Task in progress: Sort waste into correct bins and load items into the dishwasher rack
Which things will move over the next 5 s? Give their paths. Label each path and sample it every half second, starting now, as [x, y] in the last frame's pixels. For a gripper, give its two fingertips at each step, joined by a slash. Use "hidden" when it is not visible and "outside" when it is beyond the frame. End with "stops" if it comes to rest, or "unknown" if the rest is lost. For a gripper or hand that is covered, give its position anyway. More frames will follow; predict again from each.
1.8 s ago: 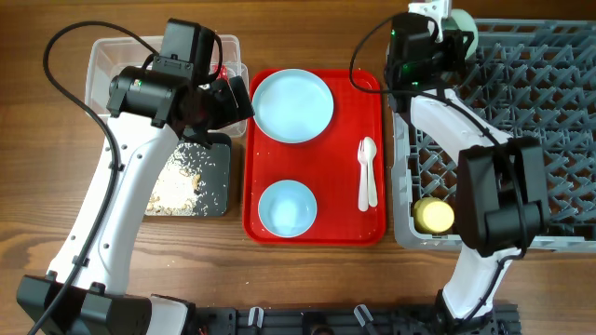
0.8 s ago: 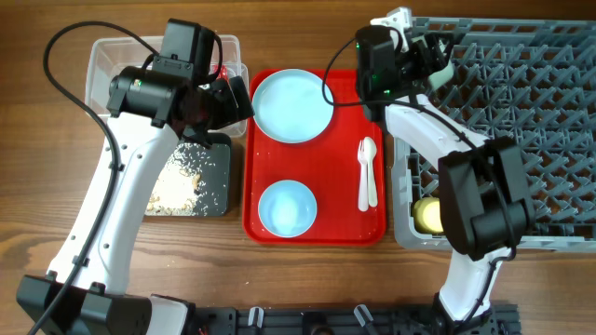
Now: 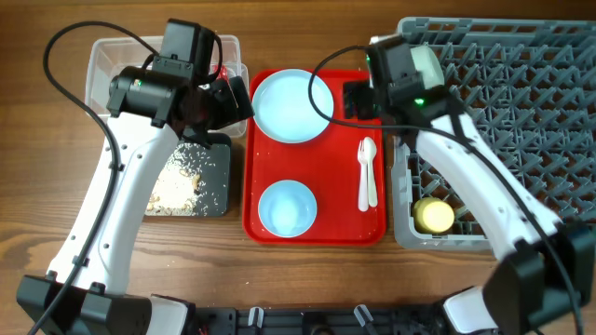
light blue bowl: [287, 208] [287, 208] [287, 208] [298, 202] [414, 132] [468, 119] [462, 118] [455, 117] [449, 115] [426, 144] [425, 144]
robot's right gripper: [349, 96]/[396, 90] [302, 178]/[336, 181] [308, 201]/[325, 205] [326, 209]/[326, 209] [455, 147]/[455, 147] [487, 127]/[487, 127] [490, 113]/[490, 113] [474, 115]/[474, 115] [431, 136]/[467, 127] [405, 126]/[453, 120] [332, 99]/[368, 97]

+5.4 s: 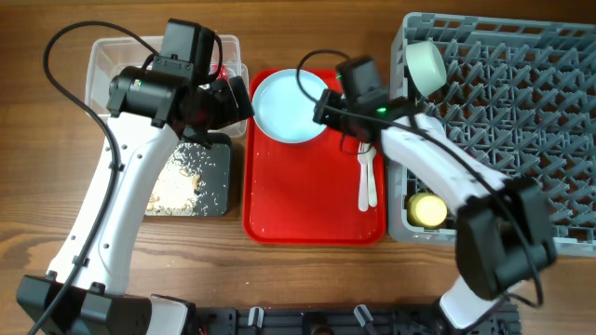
light blue plate: [292, 106] [293, 107] [312, 101] [396, 54] [553, 60] [533, 74] [519, 89] [512, 101] stops
robot's right gripper: [317, 109]/[339, 118] [325, 128]/[335, 133] [342, 143]/[342, 143] [466, 70]/[466, 70] outside [571, 63]/[571, 63] [552, 75]/[552, 74] [515, 90]/[568, 74] [413, 86]/[467, 69] [332, 145]/[363, 145] [349, 181]/[379, 186]

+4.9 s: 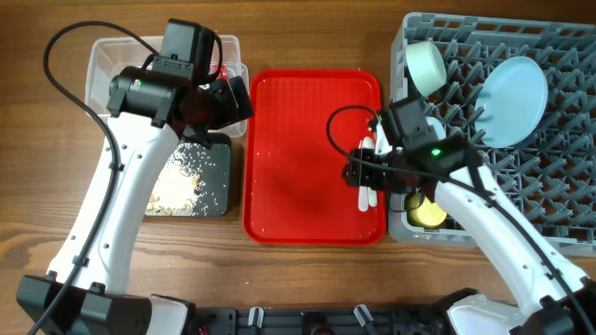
white plastic fork: [363, 175] [363, 175] [363, 175] [363, 175] [363, 175] [363, 175] [364, 176] [366, 178] [377, 160] [448, 133] [465, 120]
white plastic spoon: [371, 171] [371, 171] [371, 171] [371, 171] [371, 171] [370, 171] [367, 174] [368, 177] [379, 159] [450, 134] [471, 133]
robot's right gripper: [345, 174]/[374, 179] [358, 191]/[388, 195] [363, 193]/[394, 196] [354, 168]/[380, 169] [353, 171]/[376, 171] [358, 172]/[372, 172] [363, 171]/[365, 171] [364, 172]/[367, 172] [372, 156]/[374, 156] [456, 121]/[460, 122] [475, 115]/[480, 114]

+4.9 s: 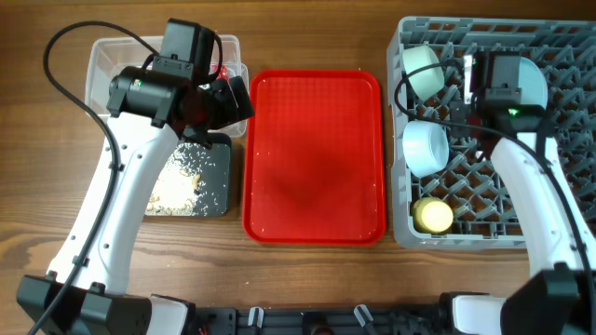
white plastic fork: [466, 121] [462, 117] [458, 119] [458, 119] [457, 120] [453, 122] stops
white plastic spoon: [471, 128] [469, 161] [469, 161] [469, 158] stops
robot's right gripper: [477, 113]/[480, 112] [465, 109]/[502, 103] [462, 113]/[531, 104] [451, 170]/[514, 165] [445, 149]/[505, 144] [415, 164]/[466, 153] [406, 176]/[455, 164] stops

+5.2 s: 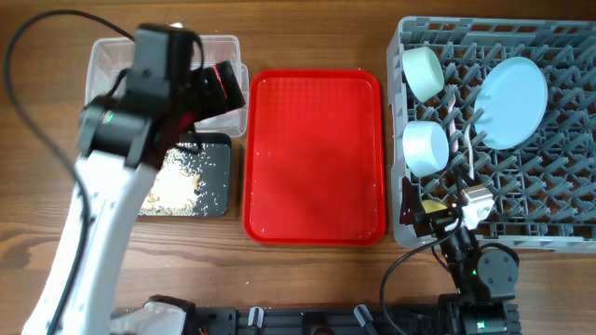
robot's left gripper: [180, 97]/[232, 81] [170, 114]/[221, 114] [169, 174]/[216, 175] [164, 178]/[210, 179] stops

